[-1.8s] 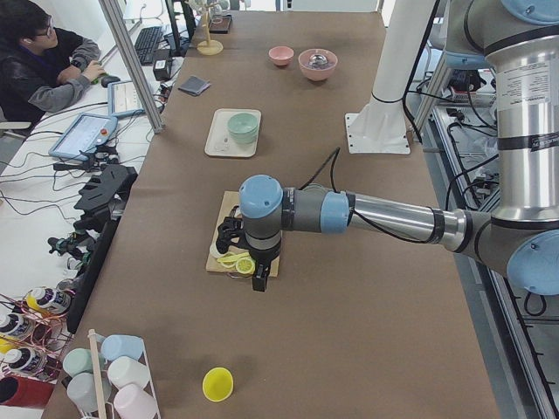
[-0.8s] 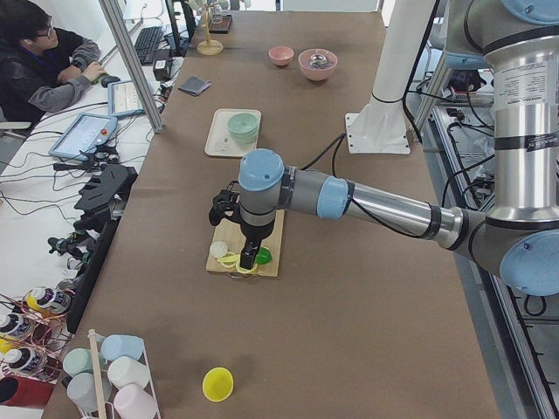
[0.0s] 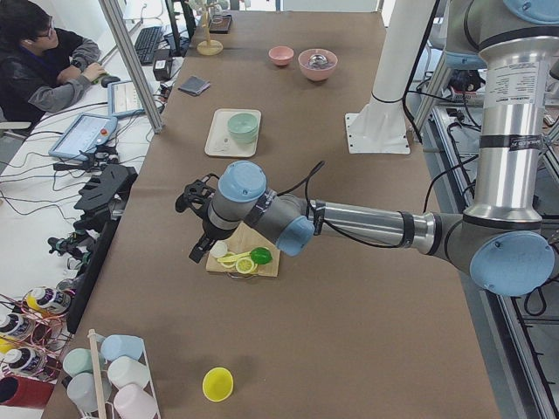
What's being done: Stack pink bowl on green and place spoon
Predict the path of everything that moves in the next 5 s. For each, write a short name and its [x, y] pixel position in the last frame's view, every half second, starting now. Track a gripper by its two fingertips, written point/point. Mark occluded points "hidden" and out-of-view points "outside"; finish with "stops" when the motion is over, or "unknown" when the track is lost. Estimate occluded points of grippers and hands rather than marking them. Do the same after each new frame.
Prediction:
robot's left gripper: [197, 256]/[217, 232] [201, 238]/[215, 213] [217, 228]/[222, 203] [221, 219]/[225, 196] stops
robot's right gripper: [267, 1]/outside [265, 11]/[263, 6] [258, 24]/[260, 18] [264, 31]/[267, 25] [276, 40]/[278, 36] [285, 46]/[285, 42] [287, 46]/[287, 44] [282, 50]/[282, 48] [280, 50]/[280, 47] [276, 48]/[276, 45] [277, 53]/[277, 50]

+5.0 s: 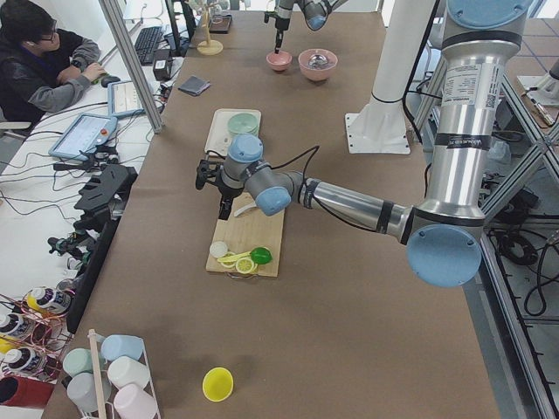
small pink bowl: [279, 60] [279, 60] [273, 59] [263, 56] [253, 56] [242, 72] [237, 99] [241, 114] [245, 124] stops
robot's right gripper: [277, 53]/[277, 50] [278, 54]/[278, 51] [278, 53]/[278, 52] [274, 52]/[274, 52] [254, 47]/[254, 47] [247, 64]/[247, 64] [243, 91]/[243, 91] [251, 109]/[251, 108] [250, 114]/[250, 114] stops

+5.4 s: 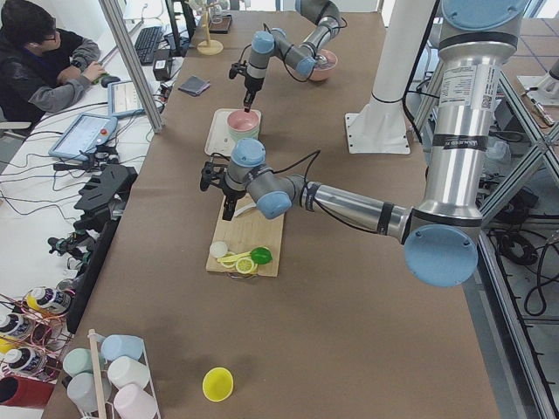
white spoon: [252, 206] [252, 206] [252, 206] [252, 206] [252, 206] [251, 203] [249, 191] [247, 179] [239, 148] [232, 122] [230, 116]
robot's left gripper: [225, 217]/[230, 194] [225, 217]/[230, 193] [230, 215]/[232, 192] [243, 214]/[239, 194] [251, 217]/[245, 199] [253, 214]/[249, 204] [250, 206]/[249, 205] [245, 189]/[245, 187] [237, 149]/[237, 148] [226, 120]/[226, 119] [228, 119]/[228, 118]
robot's right gripper: [247, 112]/[247, 112] [244, 113]/[248, 105] [235, 91]/[238, 81] [233, 61]/[235, 52] [238, 33]/[238, 25] [244, 23]/[243, 15] [245, 23]/[244, 15] [248, 23]/[248, 15] [260, 24]/[260, 15] [264, 21]/[266, 12] [266, 19]/[267, 10]

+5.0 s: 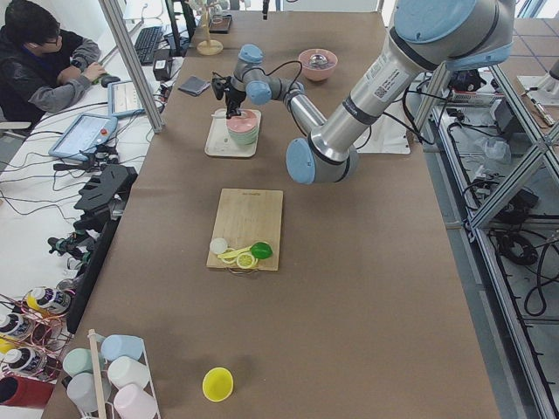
robot's left gripper: [229, 119]/[229, 118] [235, 121]/[234, 120] [236, 129]/[233, 114] [226, 150]/[229, 134] [205, 190]/[216, 173] [206, 246]/[217, 223] [206, 271]/[214, 244] [224, 289]/[231, 260] [246, 299]/[251, 269] [254, 305]/[257, 274] [254, 307]/[258, 275]
robot's right gripper: [266, 19]/[267, 10] [266, 19]/[268, 10] [268, 19]/[269, 10] [271, 19]/[272, 10] [277, 8]/outside [280, 4]/outside stops

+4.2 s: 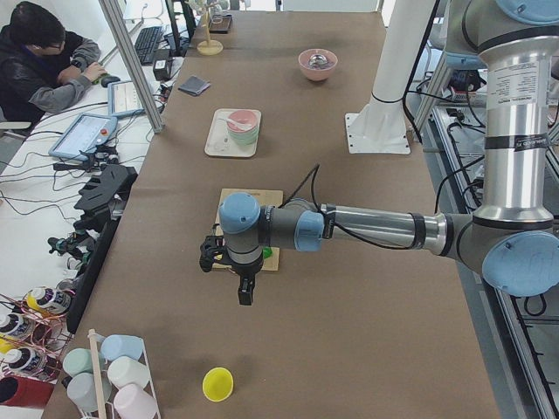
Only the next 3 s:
robot's left gripper: [249, 301]/[254, 271] [255, 308]/[258, 277] [253, 305]/[257, 273] [253, 302]/[257, 271] [256, 300]/[260, 269] [258, 297]/[262, 267] [260, 296]/[264, 265]

